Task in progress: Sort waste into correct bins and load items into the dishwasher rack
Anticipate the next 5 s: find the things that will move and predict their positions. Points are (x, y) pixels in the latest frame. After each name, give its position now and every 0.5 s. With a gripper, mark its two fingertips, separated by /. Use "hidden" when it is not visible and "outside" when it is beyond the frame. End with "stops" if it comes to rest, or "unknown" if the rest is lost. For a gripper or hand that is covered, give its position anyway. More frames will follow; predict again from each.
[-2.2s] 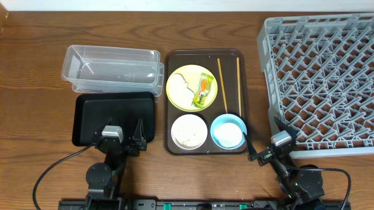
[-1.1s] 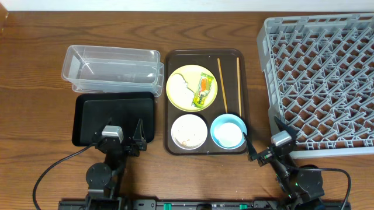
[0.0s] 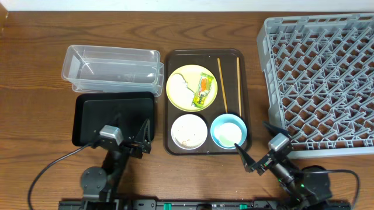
white cup: (230, 135) (230, 135) (230, 135) (230, 135) (230, 135) (227, 129) (215, 111) (208, 103) (207, 105) (213, 101) (247, 110)
robot's left gripper: (119, 114)/(147, 120) (138, 105)/(162, 108) (160, 115)/(180, 114) (200, 128)/(219, 134) (213, 129)/(224, 132) (221, 134)/(221, 134) (196, 100)/(197, 100) (200, 106)/(200, 106) stops
robot's right gripper: (236, 143)/(261, 122) (240, 124)/(267, 104) (243, 102)/(271, 98) (264, 98)/(290, 107) (263, 99)/(290, 108) (263, 100)/(291, 109) (246, 94)/(270, 87) (213, 116)/(221, 93) (205, 118)/(211, 97) (215, 110)/(221, 97) (300, 106)/(317, 115)

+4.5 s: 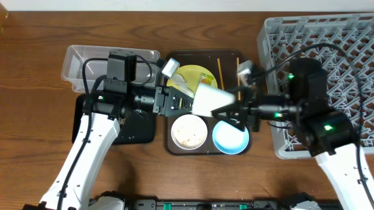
white cup: (213, 101) (247, 110) (280, 118) (292, 119) stops
white bowl: (189, 132) (189, 132) (189, 132) (189, 132) (189, 132) (188, 130) (178, 121) (160, 113) (152, 111) (144, 110) (140, 110)
leftover rice: (189, 134) (189, 134) (189, 134) (189, 134) (189, 134) (188, 131) (178, 123) (160, 117) (151, 119) (141, 122) (136, 123)
robot's left gripper: (199, 105)/(200, 105) (199, 105)/(201, 105) (199, 104)/(201, 105) (199, 109)/(206, 108) (200, 122)/(212, 125) (204, 127)/(207, 127) (200, 128)/(201, 128) (162, 100)/(162, 100) (143, 103)/(143, 102) (140, 101)/(140, 100) (137, 104)/(137, 103)
robot's right gripper: (215, 110)/(221, 97) (300, 106)/(317, 115) (294, 111)/(312, 122) (280, 99)/(304, 116) (269, 94)/(292, 106) (262, 96)/(285, 106) stops

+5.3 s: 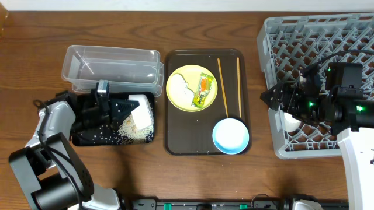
white bowl: (141, 112) (157, 119) (179, 129) (186, 134) (187, 132) stops
green and orange snack wrapper: (203, 90) (203, 90) (203, 90) (203, 90) (203, 90) (203, 90) (182, 73) (143, 68) (132, 68) stops
robot's left gripper: (138, 104)/(138, 103) (158, 114)/(158, 113) (197, 130)/(198, 130) (193, 106)/(212, 108) (194, 88)/(208, 92) (204, 89)/(207, 90) (189, 66)/(190, 66) (130, 59)/(148, 58) (180, 77)/(196, 80) (180, 92)/(187, 93) (175, 70)/(175, 70)

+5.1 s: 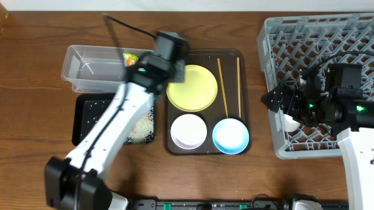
robot's left gripper: (168, 64)/(169, 64) (132, 70)/(151, 68) (123, 76)/(151, 76) (118, 80)/(149, 81) (108, 90)/(143, 91) (105, 100)/(137, 102) (110, 119)/(139, 120) (113, 119)/(142, 120) stops
robot's right gripper: (263, 98)/(286, 109) (264, 99)/(287, 109) (276, 97)/(305, 108) (277, 97)/(306, 108) (277, 97)/(306, 108) (278, 97)/(306, 108) (278, 97)/(306, 108) (278, 97)/(306, 108) (278, 93)/(306, 104) (239, 97)/(251, 98) (221, 92)/(233, 92)

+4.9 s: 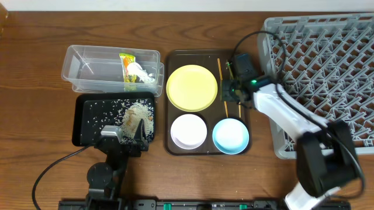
wooden chopstick: (223, 86) (227, 88) (252, 68) hidden hidden (278, 75) (278, 75) (278, 75) (278, 75) hidden (278, 75)
wooden chopstick: (239, 88) (239, 88) (239, 88) (239, 88) (239, 88) (239, 88) (234, 88) (273, 44) (282, 58) (278, 72) (278, 72)
robot's right gripper: (223, 90)/(234, 90) (228, 93)/(228, 93) (257, 74)/(257, 74) (285, 62)/(285, 62) (244, 74)/(258, 72) (232, 93)/(244, 93) (235, 96)/(235, 96) (276, 57)/(276, 57) (275, 65)/(290, 64) (246, 108)/(262, 106) (245, 132)/(254, 132)

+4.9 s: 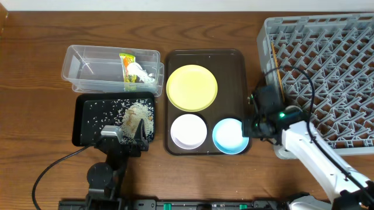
light blue bowl: (231, 136) (236, 126) (285, 70) (319, 63) (316, 68) (313, 68) (310, 71) (309, 71) (308, 72) (306, 67) (309, 66)
robot's right gripper: (243, 128)/(255, 128) (251, 132)/(251, 132) (314, 71)/(314, 71) (337, 71)/(337, 71) (325, 75)/(325, 75) (324, 71)/(324, 71) (319, 72)/(319, 72) (320, 70)/(320, 70) (320, 69)/(320, 69) (316, 66)/(316, 66) (320, 67)/(320, 67)

